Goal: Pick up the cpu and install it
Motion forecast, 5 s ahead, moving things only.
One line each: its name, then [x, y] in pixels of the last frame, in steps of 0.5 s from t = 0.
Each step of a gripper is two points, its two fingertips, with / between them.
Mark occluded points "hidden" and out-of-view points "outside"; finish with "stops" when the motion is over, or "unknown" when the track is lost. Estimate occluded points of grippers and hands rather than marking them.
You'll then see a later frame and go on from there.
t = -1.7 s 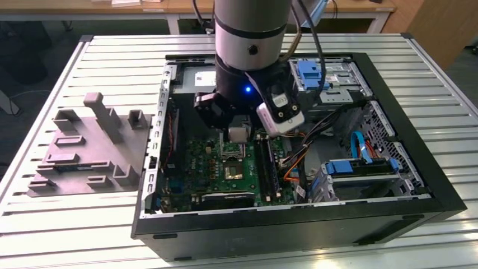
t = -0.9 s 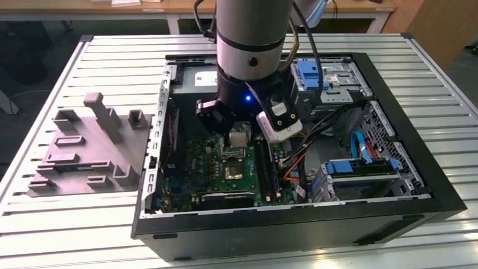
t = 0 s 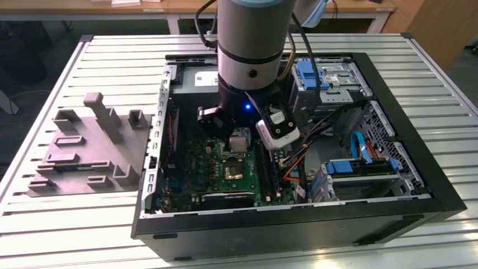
square silver CPU: [238, 144] [238, 145] [238, 146] [237, 149] [237, 151] [236, 153] [236, 156] stops
gripper: [250, 148]/[230, 149] [250, 148]/[230, 149] [250, 150]/[230, 150] [250, 152]/[230, 153] [249, 155]/[229, 156] [248, 158]/[229, 158] stops

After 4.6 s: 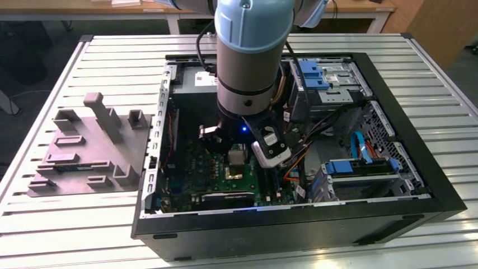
square silver CPU: [236, 157] [236, 158] [236, 160] [236, 162] [236, 162] [234, 164] [233, 166] stops
gripper: [248, 161]/[229, 162] [248, 161]/[229, 162] [248, 162]/[229, 163] [248, 165]/[229, 166] [247, 166]/[229, 167] [245, 167]/[227, 168] [245, 169]/[227, 170] stops

